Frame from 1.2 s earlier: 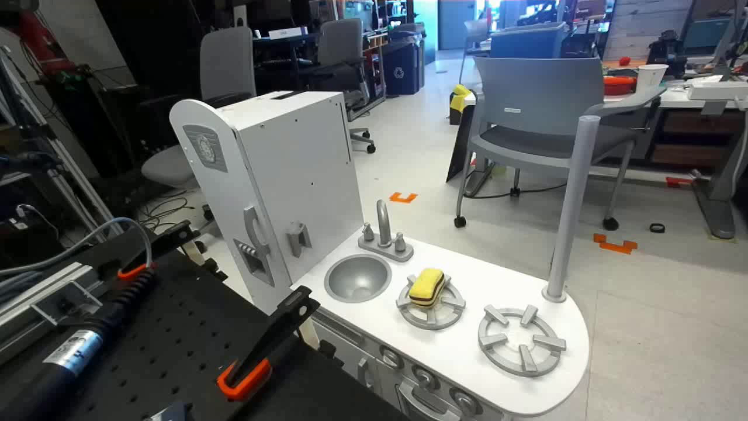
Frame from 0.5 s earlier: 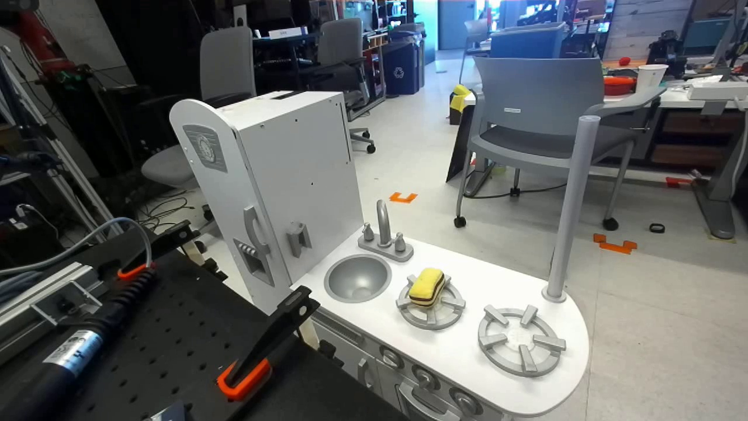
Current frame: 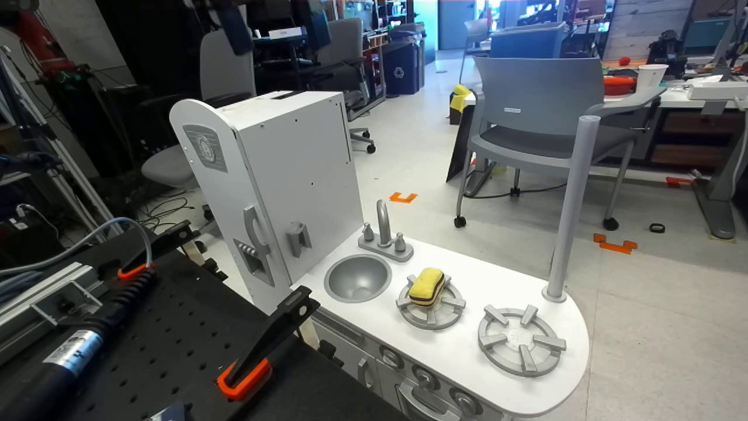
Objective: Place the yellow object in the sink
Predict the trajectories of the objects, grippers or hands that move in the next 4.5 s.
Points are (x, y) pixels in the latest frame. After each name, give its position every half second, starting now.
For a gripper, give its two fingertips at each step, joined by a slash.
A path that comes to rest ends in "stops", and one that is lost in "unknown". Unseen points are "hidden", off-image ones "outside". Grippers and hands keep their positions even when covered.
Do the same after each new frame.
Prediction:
yellow sponge: (428, 287) (428, 287) (428, 287) (427, 286) (419, 283) (405, 279) (364, 271) (354, 274) (355, 283) (360, 285)
gripper: (320, 48)/(249, 53) (392, 186)/(329, 180) (433, 260)/(380, 248) (454, 289)/(408, 279) (441, 292)/(409, 285) (416, 285)/(406, 284) (366, 275)/(360, 275) (357, 280)/(344, 279) (374, 278)/(342, 279) (392, 295)/(354, 287)

